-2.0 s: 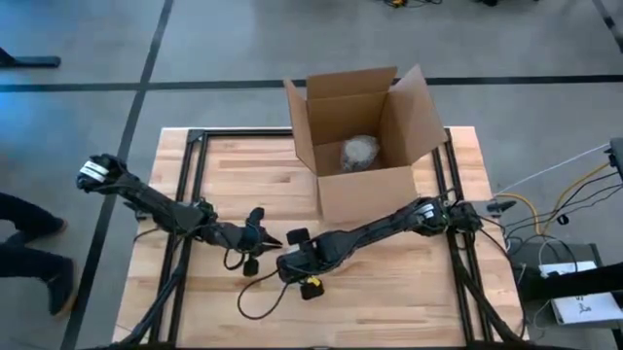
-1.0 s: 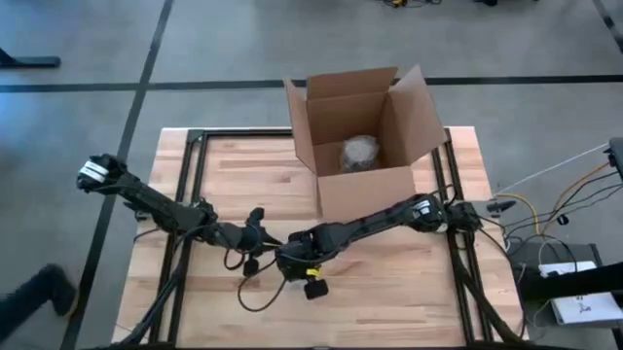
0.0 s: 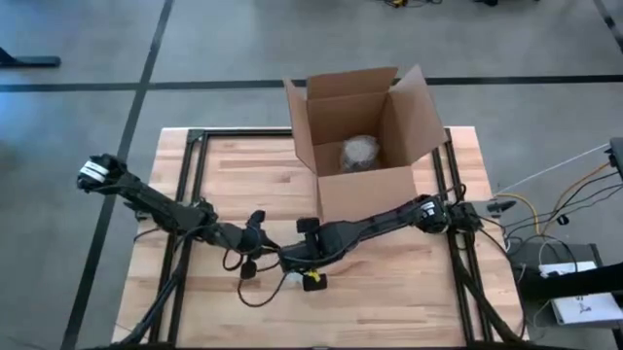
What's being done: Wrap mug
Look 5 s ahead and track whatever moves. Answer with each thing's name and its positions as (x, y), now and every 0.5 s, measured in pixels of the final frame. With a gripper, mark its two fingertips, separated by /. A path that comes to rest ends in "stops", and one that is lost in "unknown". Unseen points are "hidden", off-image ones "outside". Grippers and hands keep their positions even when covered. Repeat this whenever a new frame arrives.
right gripper: (295, 262)/(294, 255) (292, 262)/(291, 256) (293, 264)/(292, 258) (293, 268)/(291, 262) (293, 267)/(291, 261) (292, 268)/(290, 262) (293, 268)/(291, 262) (295, 267)/(293, 262) (296, 271)/(292, 264) (299, 272)/(293, 263) (302, 273)/(294, 261)

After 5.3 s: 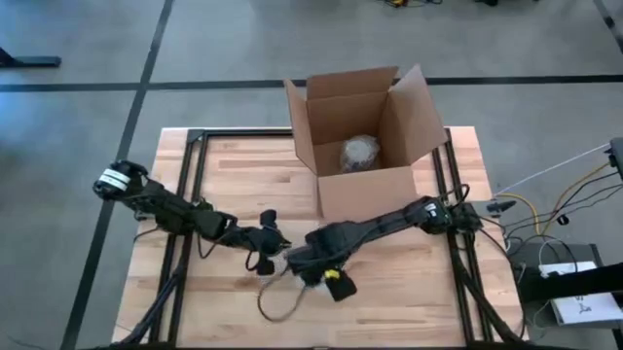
cardboard box: (363, 147) (363, 147) (363, 147) (363, 147) (365, 145) (374, 140) (377, 142) (377, 142) (362, 148) (343, 156) (336, 155)
bubble-wrapped mug: (299, 268) (299, 268) (298, 268) (297, 253) (305, 191) (334, 118) (338, 106) (347, 128) (336, 150) (320, 172) (318, 160)
bubble-wrapped mug: (359, 155) (359, 155) (359, 155) (359, 155) (359, 155) hidden (374, 148) (374, 148) (361, 151) (345, 155) (337, 153)
left gripper: (292, 242)/(291, 246) (292, 242)/(291, 246) (292, 242)/(291, 246) (292, 242)/(291, 246) (291, 240)/(290, 244) (291, 240)/(290, 244) (291, 240)/(290, 244) (291, 240)/(290, 244) (291, 235)/(290, 238) (290, 227)/(290, 231) (294, 221)/(294, 225)
right gripper: (304, 273)/(295, 261) (305, 282)/(291, 263) (302, 278)/(290, 259) (300, 262)/(292, 248) (309, 205)/(306, 190) (332, 132)/(344, 120) (334, 119)/(347, 107) (342, 137)/(352, 123) (333, 156)/(342, 142) (320, 175)/(327, 161) (315, 167)/(323, 153)

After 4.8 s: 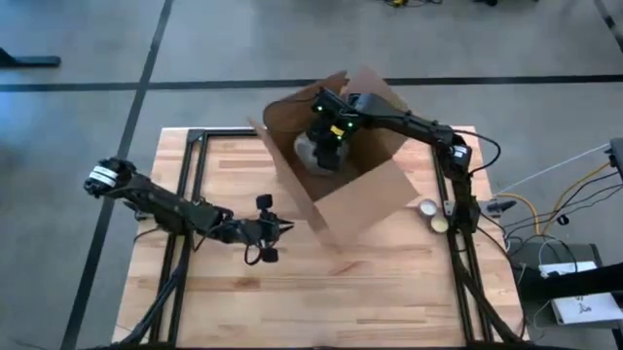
cardboard box: (337, 155) (334, 156) (339, 159) (345, 161) (347, 161) (347, 161) (341, 162) (330, 163) (322, 163) (321, 163) (325, 170)
bubble-wrapped mug: (316, 153) (319, 172) (321, 178) (323, 183) (323, 183) (323, 183) (320, 183) (310, 182) (302, 182) stops
bubble-wrapped mug: (334, 152) (341, 156) (343, 160) (346, 163) (346, 163) (346, 163) (344, 164) (337, 165) (332, 165) stops
left gripper: (294, 223)/(294, 227) (294, 219)/(294, 223) (294, 219)/(294, 223) (294, 219)/(294, 223) (294, 221)/(294, 225) (298, 220)/(298, 224) (298, 215)/(299, 219) (288, 189)/(290, 193) (278, 148)/(281, 152) (276, 104)/(279, 107) (289, 122)/(292, 125)
right gripper: (313, 158)/(321, 145) (318, 179)/(325, 164) (319, 184)/(328, 165) (324, 182)/(334, 160) (360, 134)/(371, 115) (407, 117)/(414, 107) (411, 129)/(414, 124) (395, 148)/(397, 143) (388, 159)/(389, 155) (388, 164)/(389, 160) (389, 164)/(390, 160)

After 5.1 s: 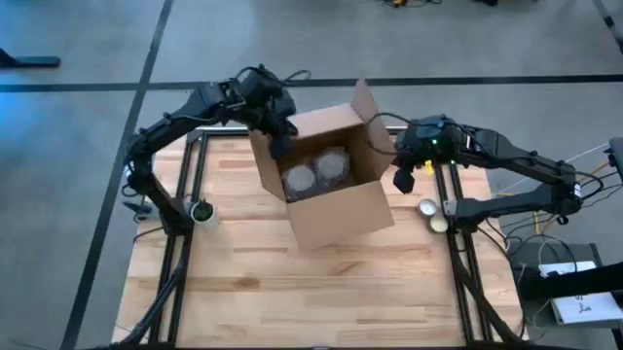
cardboard box: (326, 172) (317, 181) (314, 181) (311, 181) (308, 181) (309, 171) (307, 162) (303, 159) (307, 151) stops
bubble-wrapped mug: (301, 181) (296, 185) (295, 184) (293, 184) (292, 184) (291, 183) (290, 180) (291, 169) hidden hidden hidden
bubble-wrapped mug: (332, 166) (325, 173) (324, 173) (323, 172) (322, 172) (322, 172) (320, 171) (317, 165) (307, 159) (304, 157) hidden
left gripper: (293, 128)/(295, 132) (291, 141)/(294, 145) (287, 178)/(289, 182) (283, 216)/(284, 220) (279, 253)/(278, 258) (283, 232)/(284, 237) (286, 216)/(289, 219) (276, 178)/(280, 181) (280, 160)/(285, 164) (284, 159)/(289, 163) (294, 157)/(297, 161)
right gripper: (389, 163)/(390, 159) (356, 171)/(356, 167) (355, 171)/(355, 168) (354, 172)/(354, 168) (353, 172)/(353, 168) (352, 166)/(352, 162) (348, 173)/(348, 169) (360, 179)/(359, 175) (360, 173)/(359, 169) (351, 169)/(350, 165) (350, 166)/(349, 162)

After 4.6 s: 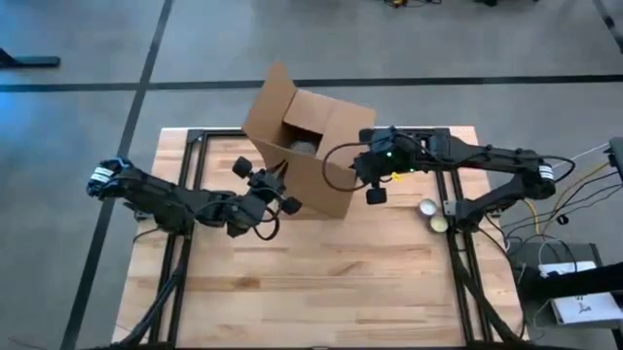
cardboard box: (308, 149) (308, 148) (308, 148) (309, 148) (314, 151) (320, 153) (325, 155) (330, 154) (320, 151) (299, 148) (299, 147)
left gripper: (285, 159)/(289, 163) (296, 157)/(300, 160) (307, 154)/(310, 158) (317, 151)/(320, 155) (303, 154)/(305, 158) (288, 158)/(290, 162) (284, 161)/(286, 166) (301, 164)/(303, 168) (302, 169)/(304, 173) (300, 175)/(301, 179) (294, 207)/(295, 211)
right gripper: (349, 168)/(349, 164) (350, 165)/(349, 161) (350, 162)/(350, 158) (350, 158)/(350, 155) (351, 162)/(351, 158) (353, 166)/(352, 162) (353, 169)/(352, 165) (370, 156)/(370, 152) (371, 148)/(372, 144) (353, 148)/(354, 144) (369, 191)/(368, 187)

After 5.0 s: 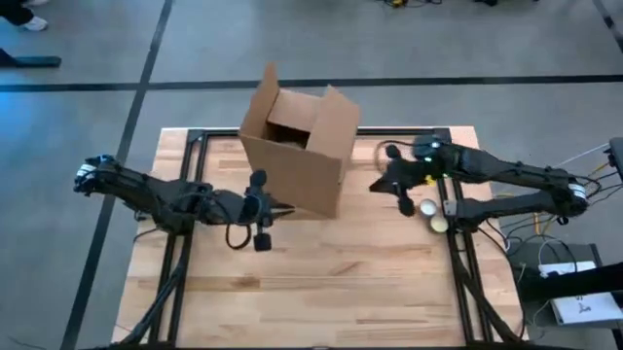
left gripper: (294, 207)/(295, 211) (296, 208)/(296, 212) (277, 200)/(277, 203) (261, 195)/(261, 198) (256, 200)/(256, 203) (253, 205)/(253, 208) (247, 204)/(247, 206) (249, 206)/(249, 208) (251, 208)/(251, 211) stops
right gripper: (369, 191)/(368, 187) (394, 198)/(394, 194) (395, 201)/(395, 198) (394, 206)/(394, 203) (393, 212)/(393, 209) (394, 219)/(394, 215) stops

